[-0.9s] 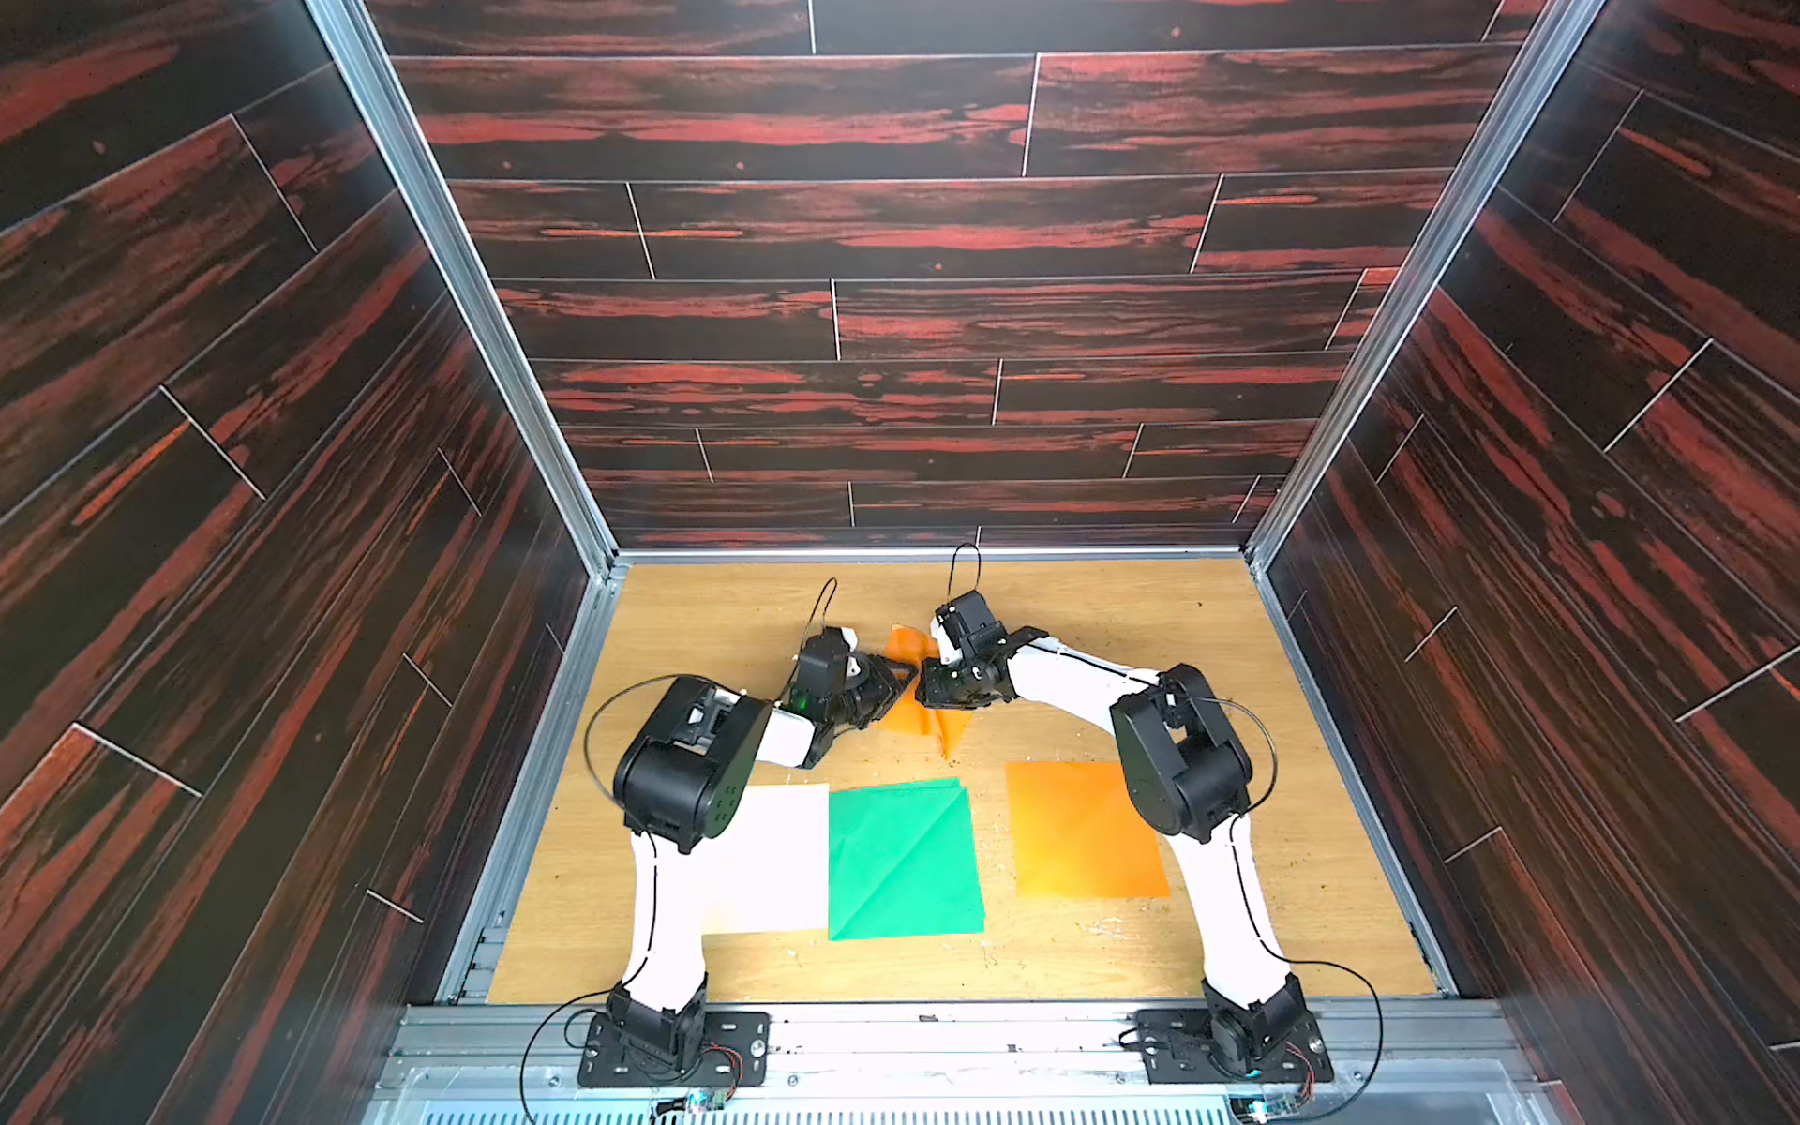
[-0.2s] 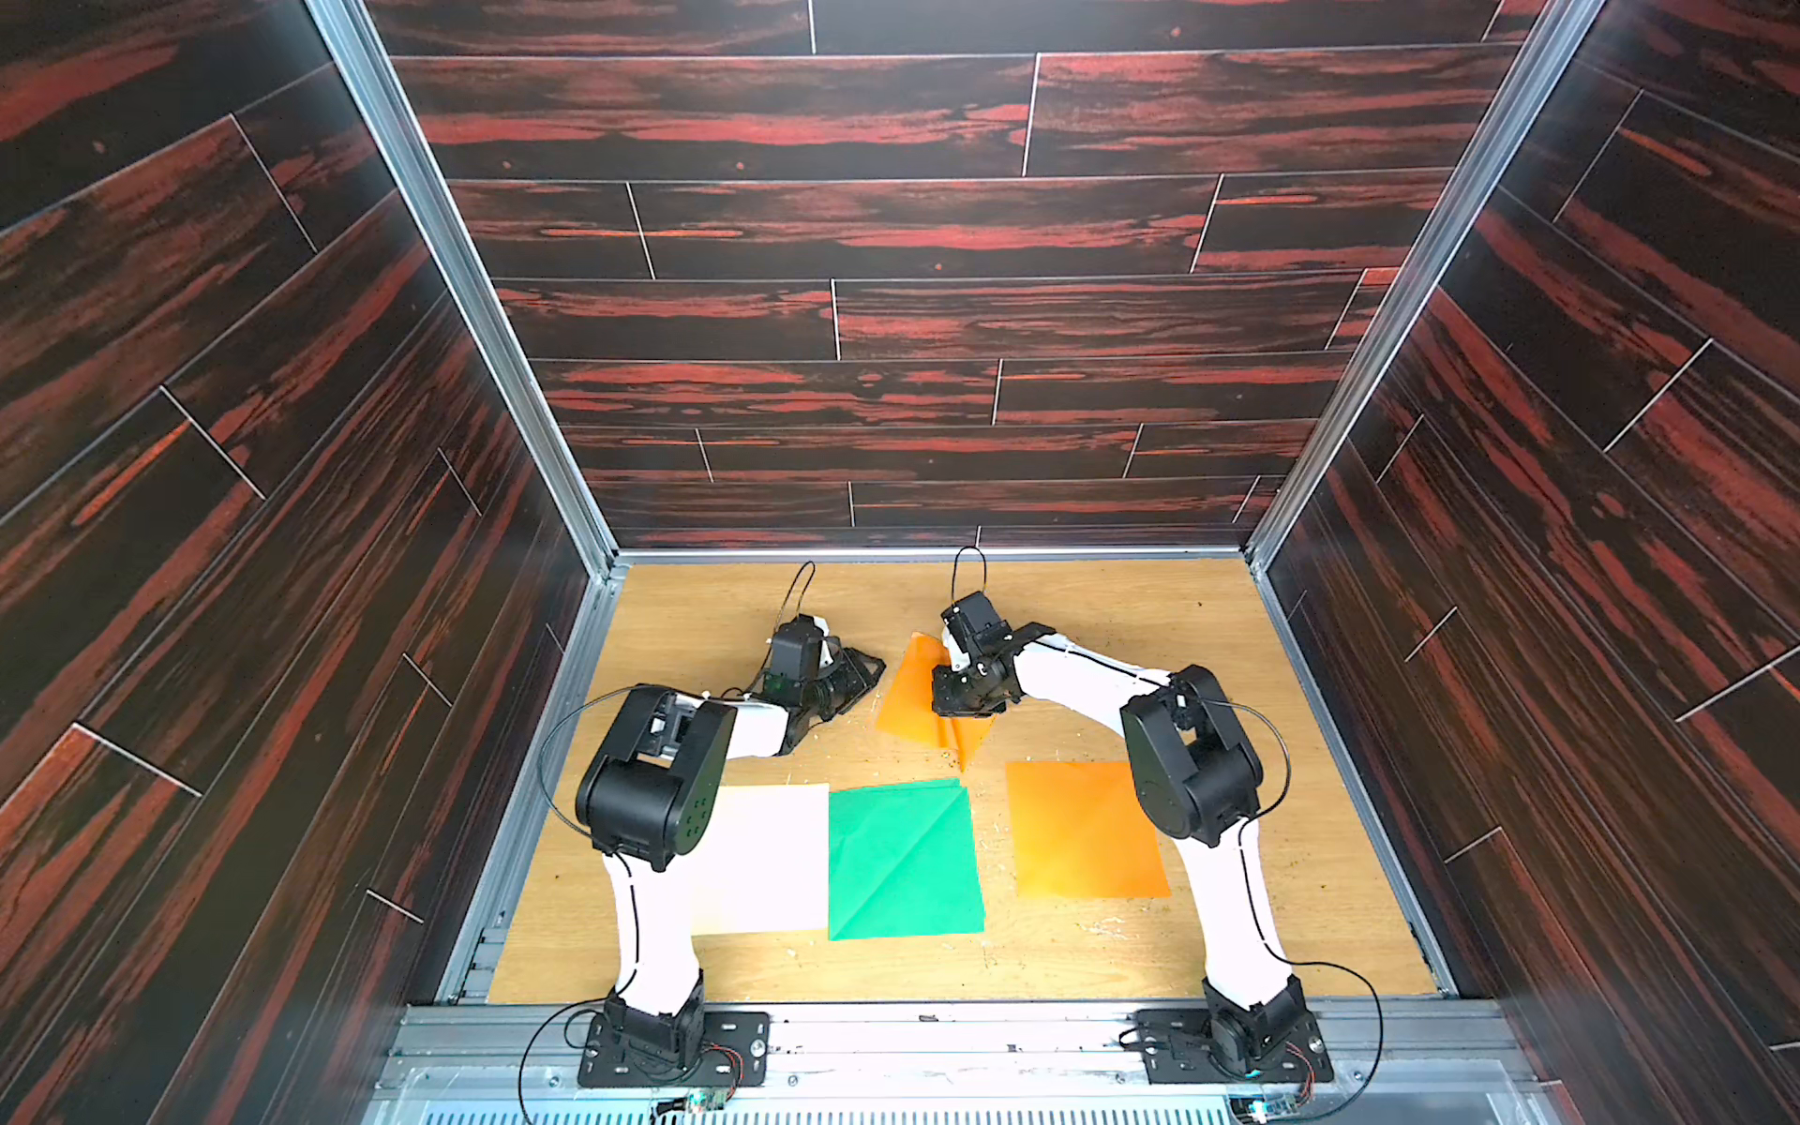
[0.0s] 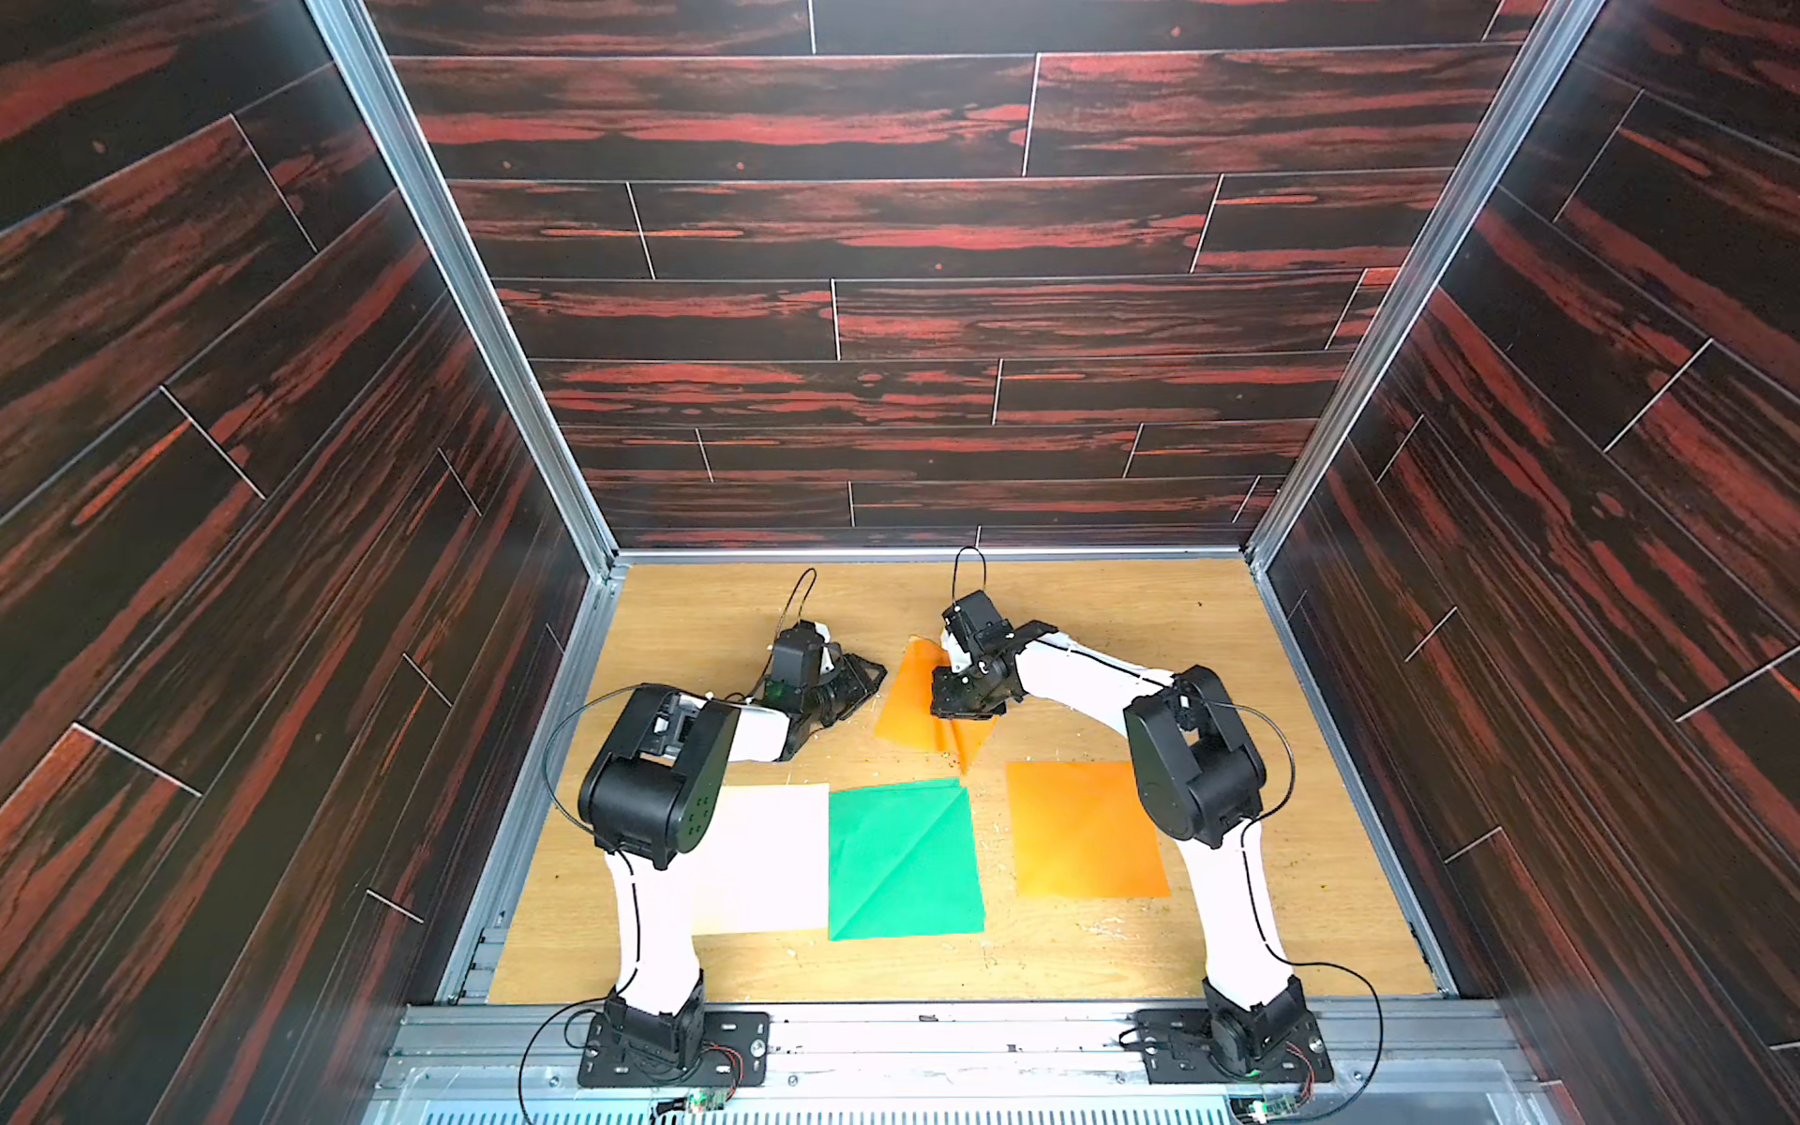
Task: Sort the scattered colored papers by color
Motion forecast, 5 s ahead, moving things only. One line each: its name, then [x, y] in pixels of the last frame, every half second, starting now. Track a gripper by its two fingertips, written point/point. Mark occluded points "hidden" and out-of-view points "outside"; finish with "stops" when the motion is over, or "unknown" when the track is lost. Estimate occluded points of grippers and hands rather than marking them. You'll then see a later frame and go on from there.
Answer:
orange paper sheet: [925, 700] [925, 692] [914, 672] [911, 681] [909, 681] [906, 682] [899, 682] [900, 678] [906, 663] [982, 676] [1067, 715]
robot's left gripper: [869, 683]/[884, 670] [867, 678]/[881, 665] [869, 663]/[880, 650] [878, 656]/[885, 645] [855, 681]/[863, 669] [859, 676]/[864, 664] [873, 667]/[876, 660] [886, 664]/[886, 663] [898, 644]/[898, 644] [978, 617]/[979, 617] [1085, 698]/[1086, 698]
robot's right gripper: [933, 709]/[951, 710] [931, 694]/[947, 695] [925, 671]/[942, 672] [919, 675]/[936, 676] [920, 669]/[936, 670] [916, 668]/[932, 669] [910, 668]/[924, 669] [905, 672]/[935, 675] [962, 632]/[1010, 633] [1038, 621]/[1100, 630] [1127, 597]/[1206, 618]

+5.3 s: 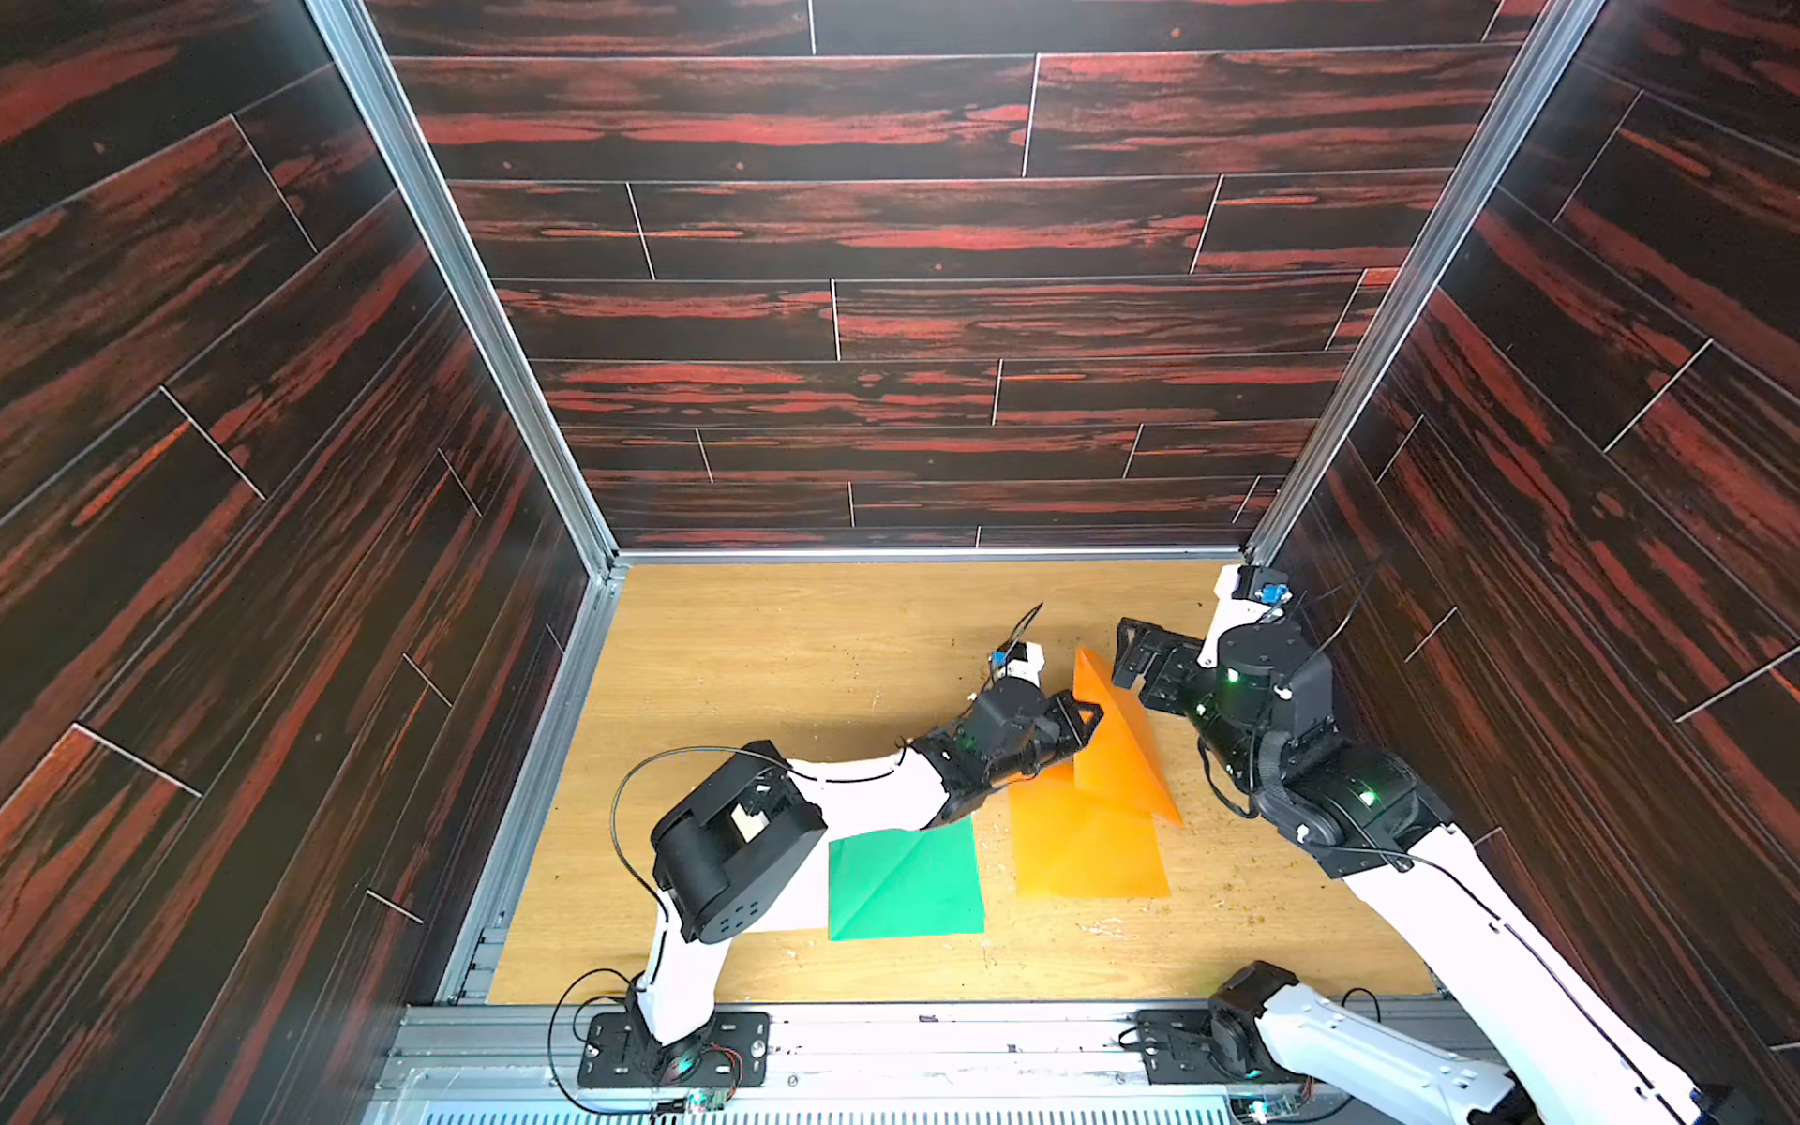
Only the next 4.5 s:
orange paper sheet: [1111, 751] [1107, 812] [1094, 821] stops
robot's left gripper: [1100, 711]/[1101, 710] [1086, 786]/[1087, 785] [1049, 803]/[1049, 803] [1043, 802]/[1044, 802] [1009, 811]/[1034, 801] [889, 745]/[962, 733] [603, 733]/[670, 695] [621, 719]/[687, 694] [630, 736]/[696, 712] [630, 719]/[696, 694]
robot's right gripper: [1121, 623]/[1201, 643] [1118, 640]/[1196, 660] [1108, 643]/[1185, 662] [1102, 645]/[1178, 663] [1093, 647]/[1169, 664] [1083, 637]/[1159, 654] [1114, 701]/[1181, 707] [1140, 703]/[1211, 707] [1138, 691]/[1210, 694] [1140, 688]/[1212, 693]

